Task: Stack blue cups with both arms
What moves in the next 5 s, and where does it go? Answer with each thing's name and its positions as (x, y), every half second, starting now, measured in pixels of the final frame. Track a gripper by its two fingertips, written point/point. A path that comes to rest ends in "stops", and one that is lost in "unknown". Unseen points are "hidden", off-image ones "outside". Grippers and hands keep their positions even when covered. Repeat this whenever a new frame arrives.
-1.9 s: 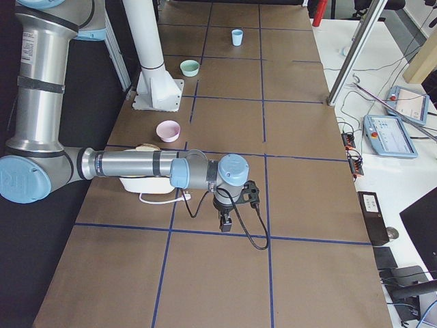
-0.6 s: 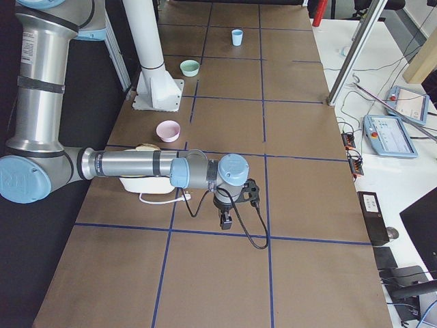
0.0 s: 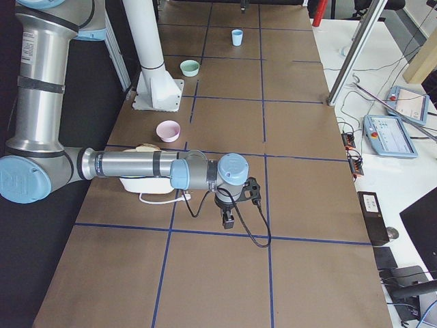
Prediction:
light blue cup: (237, 38) (237, 38) (237, 38) (237, 38) (239, 40) (242, 45) (241, 58) (239, 76) (236, 93) stops
robot's left gripper: (248, 7)/(245, 12) (243, 19)/(242, 25) (239, 25)/(237, 31) (237, 30)/(236, 35) (238, 34)/(238, 34) (243, 38)/(243, 38) (241, 60)/(241, 60) (239, 84)/(239, 84) (238, 88)/(238, 89) (241, 76)/(241, 83) (243, 45)/(240, 52)

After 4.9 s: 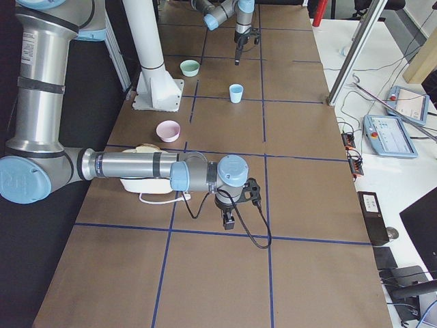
light blue cup: hidden hidden hidden hidden (228, 177) (228, 177) (228, 177) (230, 175) (234, 166) (239, 139) (243, 97)
robot's left gripper: (242, 55)/(240, 63) (248, 18)/(243, 25) outside outside stops
robot's right gripper: (221, 202)/(226, 224) (221, 201)/(226, 224) (225, 198)/(231, 220) (230, 183)/(234, 204) (233, 165)/(234, 183) (230, 172)/(231, 189) (229, 178)/(229, 194) (230, 181)/(230, 187) (231, 175)/(231, 176) (243, 145)/(243, 146) (243, 100)/(242, 100)

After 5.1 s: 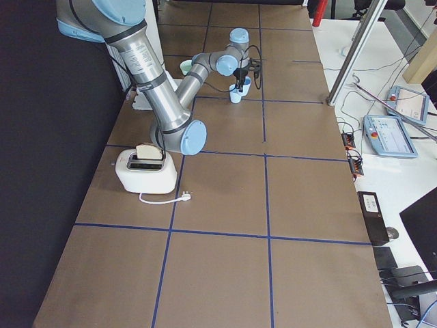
light blue cup: (244, 86) (240, 89) (236, 91) stops
robot's right gripper: (241, 91)/(241, 92) (237, 85)/(237, 85) (236, 86)/(235, 88) (238, 82)/(234, 92) (246, 94)/(244, 106) (249, 141)/(253, 158) (227, 189)/(233, 210) (220, 196)/(227, 217) (220, 197)/(226, 218) (221, 198)/(227, 220) (218, 210)/(221, 233)

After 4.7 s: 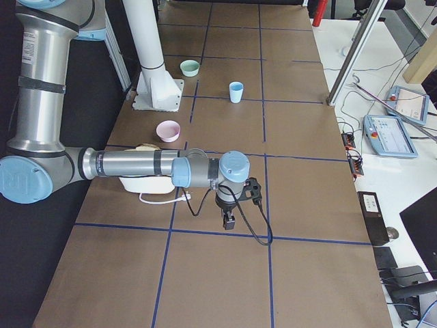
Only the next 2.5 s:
robot's right gripper: (221, 203)/(226, 225) (217, 213)/(220, 236) stops

